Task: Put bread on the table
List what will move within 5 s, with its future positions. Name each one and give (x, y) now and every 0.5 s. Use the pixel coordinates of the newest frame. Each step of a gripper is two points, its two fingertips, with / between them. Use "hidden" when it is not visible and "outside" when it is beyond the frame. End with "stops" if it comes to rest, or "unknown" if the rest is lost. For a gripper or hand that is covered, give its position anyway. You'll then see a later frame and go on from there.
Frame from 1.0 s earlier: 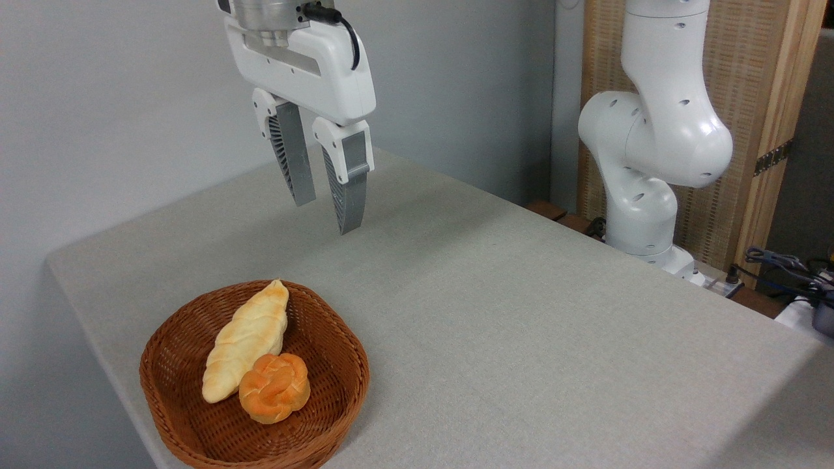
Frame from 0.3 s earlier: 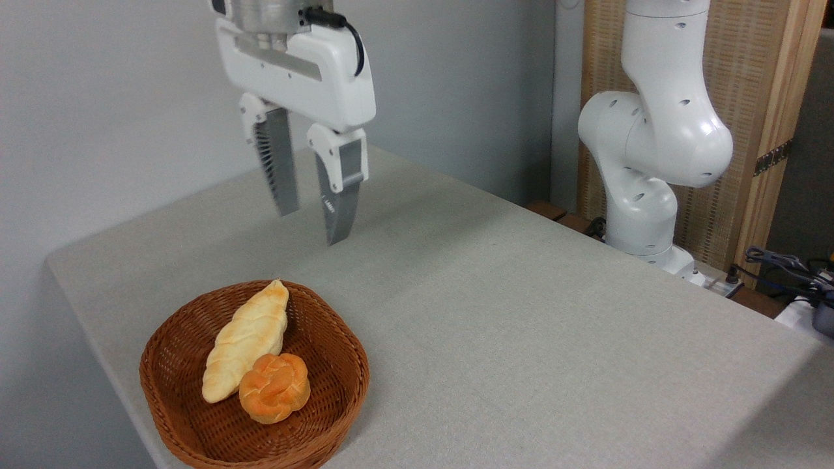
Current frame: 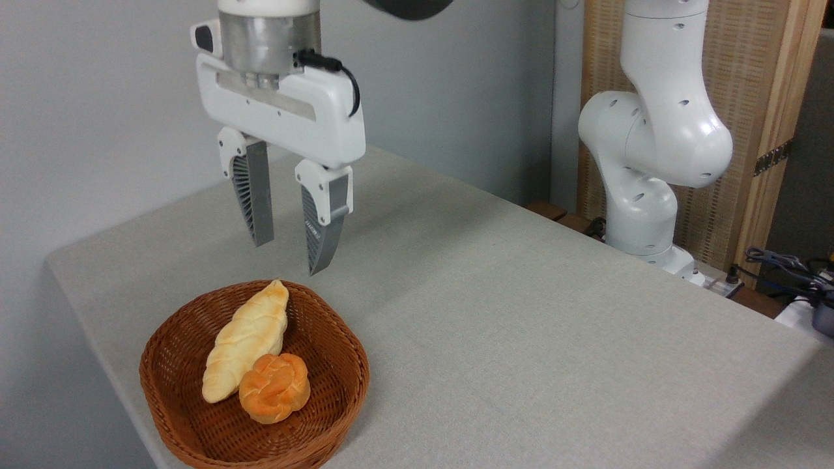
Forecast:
long pale yellow bread: (246, 340) (246, 340) (246, 340) (246, 340) (245, 341) (236, 332) (251, 275) (370, 256) (388, 261) (387, 261) (405, 280)
robot gripper: (263, 244)/(318, 272) (223, 285)/(284, 307) (216, 319)/(276, 338) (223, 334)/(278, 352) (225, 336)/(275, 354) (224, 316)/(262, 331) (242, 254)/(275, 271) (362, 241)/(384, 256) (379, 248)/(400, 262) (379, 248)/(400, 263) (374, 245)/(407, 267)

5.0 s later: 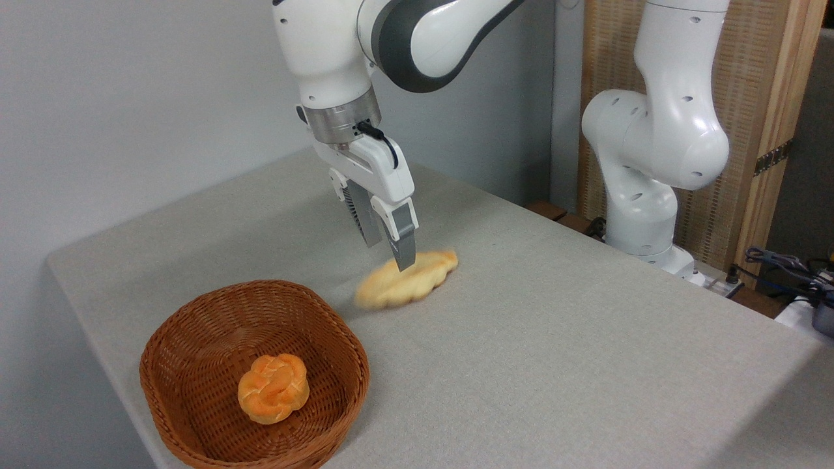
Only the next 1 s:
robot gripper: (374, 245)/(407, 267) (326, 216)/(360, 242) (278, 205)/(318, 232)

